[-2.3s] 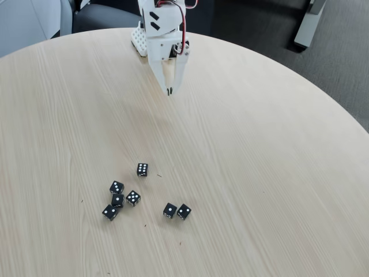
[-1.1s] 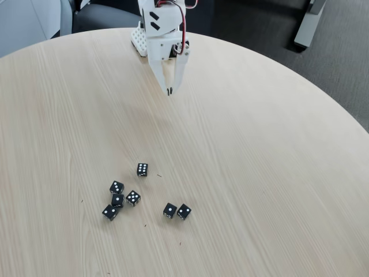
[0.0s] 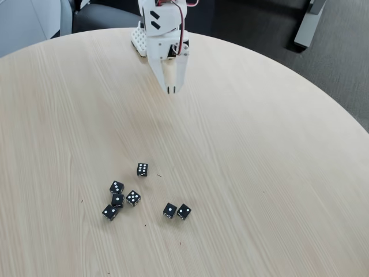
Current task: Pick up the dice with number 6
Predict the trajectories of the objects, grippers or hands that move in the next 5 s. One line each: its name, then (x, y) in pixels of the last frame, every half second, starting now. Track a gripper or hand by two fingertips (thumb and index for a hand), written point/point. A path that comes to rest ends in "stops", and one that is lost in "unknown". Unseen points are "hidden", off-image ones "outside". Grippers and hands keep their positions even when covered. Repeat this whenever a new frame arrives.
black die with six on top: (142, 170) (142, 170) (142, 170) (142, 170) (142, 170) hidden hidden hidden (142, 167) (149, 167) (164, 155)
white robot gripper: (168, 93)/(175, 93) (174, 116)/(189, 120) (158, 136)/(183, 144) (129, 140)/(155, 151) (117, 159)/(143, 172) (116, 164)/(142, 178) (118, 165)/(143, 179) (119, 165)/(143, 180) (135, 168)/(161, 181) (142, 167)/(157, 175) (159, 157)/(170, 163)
human hand: outside outside (323, 275)/(303, 268) (317, 270)/(296, 268) (310, 271)/(288, 270) outside outside outside outside outside outside

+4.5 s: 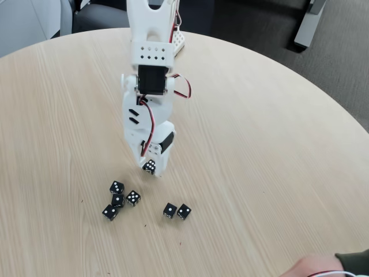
black die with six on top: (149, 167) (164, 155) (163, 130) (163, 105) (163, 80) (163, 90) stops
white robot gripper: (142, 167)/(157, 175) (159, 157)/(170, 163) (158, 133)/(170, 137) (157, 109)/(170, 111) (156, 85)/(170, 85) (156, 95)/(170, 94) stops

